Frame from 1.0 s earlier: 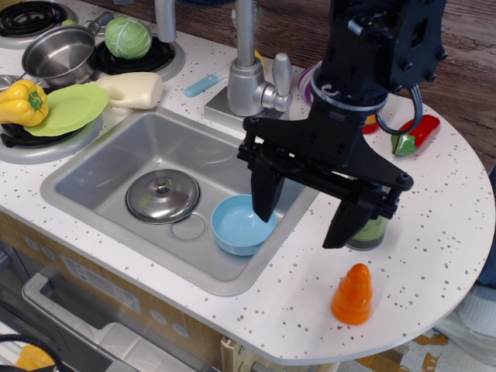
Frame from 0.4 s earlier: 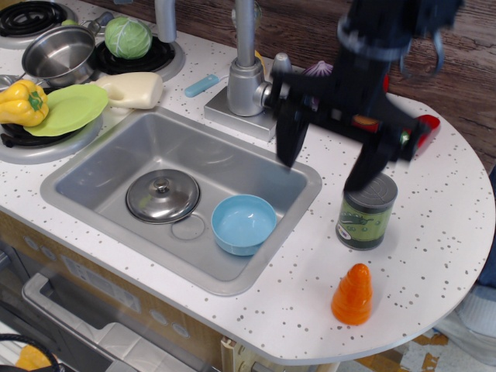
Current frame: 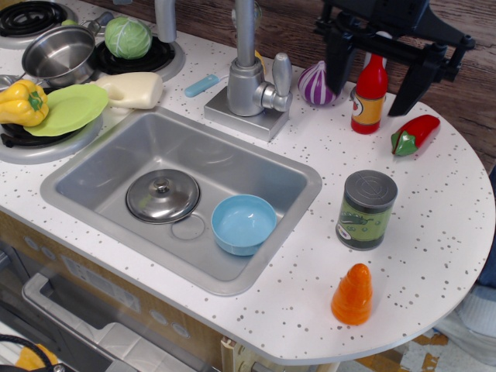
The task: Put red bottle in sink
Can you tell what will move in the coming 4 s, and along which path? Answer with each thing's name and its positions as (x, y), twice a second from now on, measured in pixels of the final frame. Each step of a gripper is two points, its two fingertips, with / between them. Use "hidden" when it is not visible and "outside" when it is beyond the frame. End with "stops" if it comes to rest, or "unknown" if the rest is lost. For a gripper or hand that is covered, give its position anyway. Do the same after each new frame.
red bottle with yellow label: (370, 93) (370, 93) (370, 93) (370, 93) (370, 93) (367, 96) (358, 101) (329, 112) (256, 158)
black two-finger gripper: (333, 94)/(395, 115) (348, 64)/(396, 83) (354, 48)/(399, 65) (354, 46)/(397, 63) (358, 54)/(388, 67) (360, 64)/(382, 73) (354, 71)/(375, 80) (325, 82)/(348, 92) (252, 127)/(274, 139)

